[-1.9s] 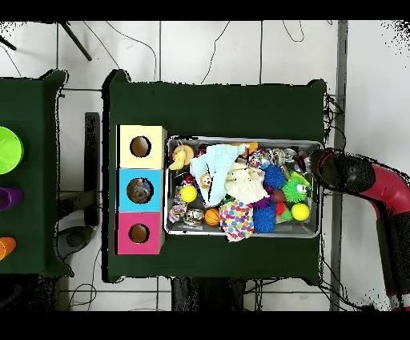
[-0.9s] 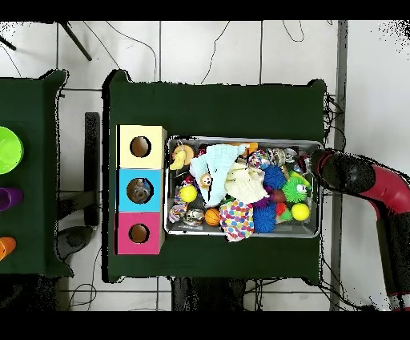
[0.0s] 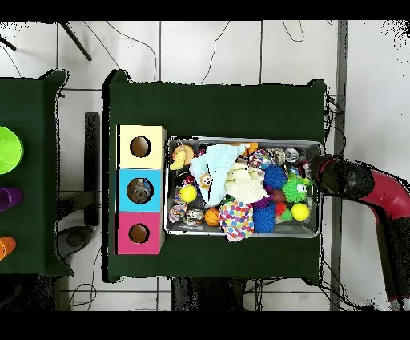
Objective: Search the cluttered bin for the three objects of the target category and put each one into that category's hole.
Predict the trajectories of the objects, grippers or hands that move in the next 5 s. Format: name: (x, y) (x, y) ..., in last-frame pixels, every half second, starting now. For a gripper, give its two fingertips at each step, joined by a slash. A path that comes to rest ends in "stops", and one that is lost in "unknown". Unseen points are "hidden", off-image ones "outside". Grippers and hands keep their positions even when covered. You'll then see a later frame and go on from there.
gripper: (297, 163)/(308, 159) (295, 165)/(306, 161) (295, 164)/(306, 161) (296, 163)/(307, 159) (299, 160)/(299, 160) (299, 159)/(299, 159) (299, 159)/(299, 159) (293, 163)/(302, 159) (292, 164)/(303, 161) (293, 165)/(303, 161) (294, 168)/(305, 164)

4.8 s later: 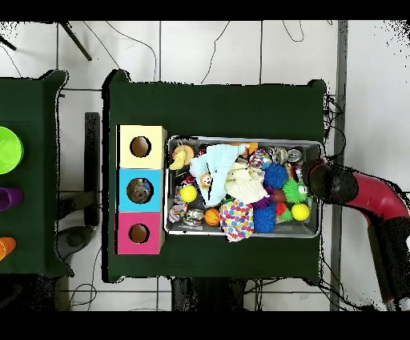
gripper: (294, 167)/(304, 163) (295, 170)/(306, 166) (295, 171)/(306, 167) (295, 171)/(306, 167) (299, 163)/(311, 159) (304, 159)/(315, 155) (301, 162)/(313, 158) (296, 165)/(307, 162) stops

